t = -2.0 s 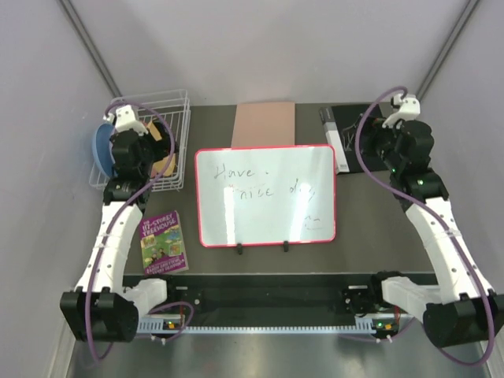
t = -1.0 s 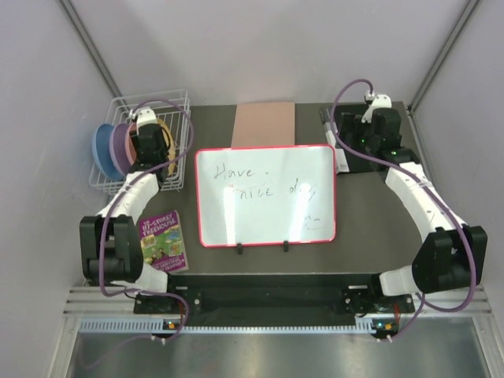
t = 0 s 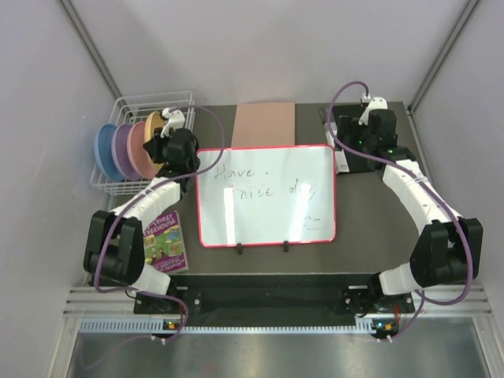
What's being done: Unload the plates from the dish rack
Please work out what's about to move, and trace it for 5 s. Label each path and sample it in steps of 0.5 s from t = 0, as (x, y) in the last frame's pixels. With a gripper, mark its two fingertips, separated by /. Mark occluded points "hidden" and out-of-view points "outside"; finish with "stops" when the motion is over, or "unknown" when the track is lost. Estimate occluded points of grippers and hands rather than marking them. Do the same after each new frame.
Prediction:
yellow plate: (159, 140) (173, 113) (202, 113) (223, 125) (236, 134) (246, 142) (326, 114) (382, 161) (377, 189) (377, 200) (383, 203)
robot's left gripper: (147, 145)/(147, 144) (152, 126)/(153, 126) (172, 125)/(173, 125) (195, 137)/(195, 137) (205, 142)/(206, 142) (215, 150)/(216, 150) (196, 144)/(221, 140) (166, 142)/(196, 136) (163, 149)/(193, 143) (163, 153)/(192, 146) (153, 155)/(183, 147)
robot's right gripper: (335, 140)/(363, 140) (334, 134)/(362, 134) (312, 135)/(335, 132) (284, 145)/(302, 135) (269, 148)/(286, 139) (270, 139)/(271, 138) (347, 122)/(347, 122) (410, 174)/(411, 175) (399, 202)/(400, 203) (397, 211)/(401, 214) (397, 204)/(417, 220)

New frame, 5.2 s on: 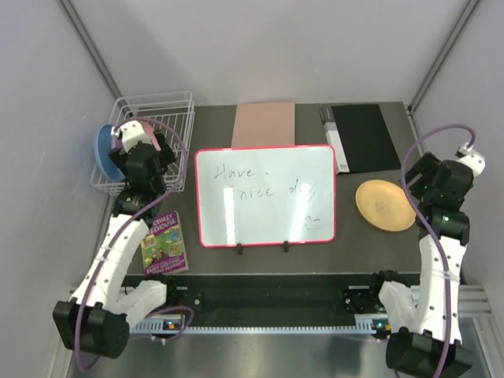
pink plate: (144, 150) (144, 150) (144, 150) (143, 147) (141, 141) (145, 130) (157, 116) (203, 110) (258, 134) (289, 148) (343, 157)
robot's left gripper: (133, 157)/(161, 145) (118, 161)/(141, 149) (127, 155)/(134, 151) (128, 156)/(128, 156) (124, 151)/(124, 151) (137, 143)/(137, 143) (139, 132)/(139, 132) (178, 127)/(178, 127) (235, 146)/(235, 146) (253, 160)/(253, 160) (227, 150)/(254, 153)
robot's right gripper: (410, 173)/(433, 190) (395, 162)/(418, 174) (387, 159)/(407, 170) (386, 158)/(407, 169) (386, 158)/(406, 169) (386, 156)/(407, 167) (382, 154)/(403, 164) (351, 145)/(369, 145) (310, 150)/(326, 145) (308, 149)/(310, 148) (371, 150)/(374, 150)

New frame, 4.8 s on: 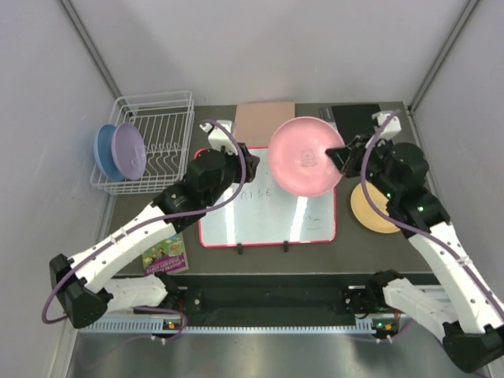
pink plate: (306, 156) (389, 158) (395, 171) (391, 179) (387, 187) (383, 194) (382, 197) (382, 199) stops
robot's left gripper: (246, 157)/(259, 158) (205, 144)/(237, 145) (173, 154)/(207, 151) (168, 155)/(202, 152) (166, 156)/(197, 152) (173, 157)/(202, 153) (174, 157)/(202, 151) (148, 151)/(177, 142) (110, 157)/(135, 142) (111, 151)/(131, 141) (107, 156)/(125, 147)
robot's right gripper: (330, 149)/(332, 149) (411, 163)/(414, 164) (420, 177)/(423, 179) (414, 194)/(417, 196) (403, 200)/(405, 201) (403, 202)/(405, 204) (392, 200)/(410, 216) (422, 158)/(448, 177) (389, 142)/(416, 150) (372, 147)/(394, 153) (368, 150)/(388, 156)

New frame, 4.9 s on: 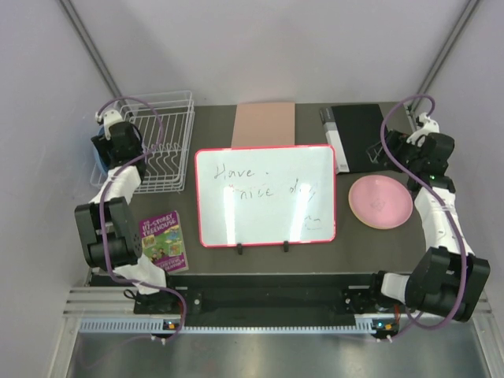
purple plate: (128, 151) (128, 148) (131, 139) (151, 109) (232, 121) (279, 134) (325, 138) (388, 139) (387, 164) (385, 189) (383, 197)
robot's left gripper: (106, 154)/(125, 144) (113, 156)/(113, 156) (122, 144)/(122, 144) (138, 129)/(139, 129) (200, 120)/(201, 120) (259, 146)/(260, 146) (255, 146)/(267, 147) (207, 130)/(238, 129) (201, 135)/(232, 132) (201, 141)/(231, 139) (198, 141)/(229, 139)
robot's right gripper: (368, 150)/(389, 156) (366, 151)/(386, 157) (365, 152)/(385, 158) (362, 146)/(383, 150) (328, 146)/(348, 143) (306, 148)/(323, 143) (327, 146)/(329, 146) (419, 158)/(420, 159) (410, 197)/(411, 198) (403, 209)/(404, 210) (399, 206)/(408, 215)

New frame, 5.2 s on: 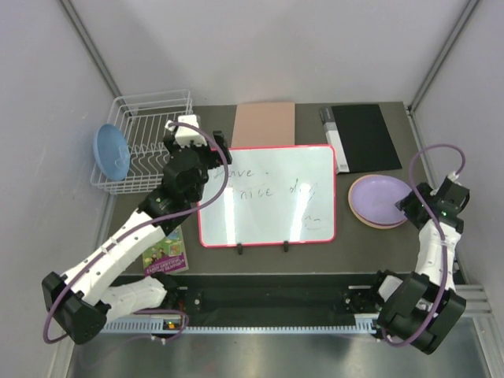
blue plate: (112, 152) (112, 152) hidden hidden hidden hidden (109, 145) (114, 134) (126, 110) (203, 119) (270, 148)
robot's left gripper: (193, 141)/(224, 138) (138, 144)/(167, 133) (102, 153)/(129, 139) (95, 164)/(119, 148) (96, 170)/(120, 157) (95, 169)/(108, 161) (98, 165)/(98, 165) (101, 154)/(101, 154) (108, 136)/(108, 136) (173, 133)/(173, 133) (242, 158)/(242, 158)
robot's right gripper: (398, 204)/(410, 216) (406, 160)/(425, 174) (343, 152)/(360, 156) (336, 150)/(352, 153) (334, 150)/(350, 152) (333, 149)/(349, 151) (334, 151)/(350, 153) (336, 148)/(354, 149) (343, 144)/(363, 144) (341, 153)/(362, 148) (319, 162)/(339, 155)

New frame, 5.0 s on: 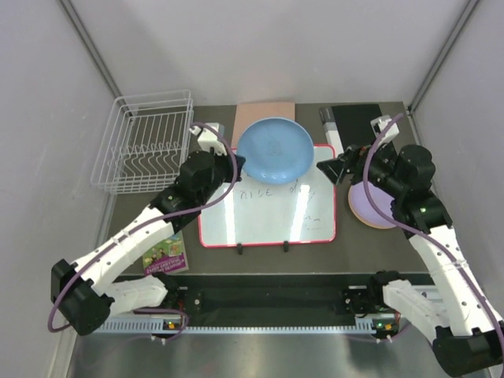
blue plate: (276, 150) (294, 164) (295, 162) (293, 161) (304, 159) (364, 145) (408, 165) (395, 179) (389, 187) (383, 198) (384, 198)
robot's left gripper: (244, 159)/(244, 159) (262, 167)/(262, 167) (260, 165)/(260, 165) (258, 164)/(258, 164) (259, 164)/(259, 164) (230, 154)/(257, 157) (204, 156)/(233, 156) (204, 161)/(233, 161) (206, 162)/(235, 162) (212, 163)/(242, 166) (211, 163)/(242, 167)
robot's right gripper: (318, 163)/(338, 155) (315, 162)/(319, 161) (331, 163)/(332, 163) (325, 164)/(333, 163) (323, 164)/(323, 163) (387, 161)/(388, 161) (429, 186)/(429, 187) (414, 200)/(414, 201) (407, 206)/(408, 207) (402, 198)/(418, 212) (394, 158)/(422, 167)

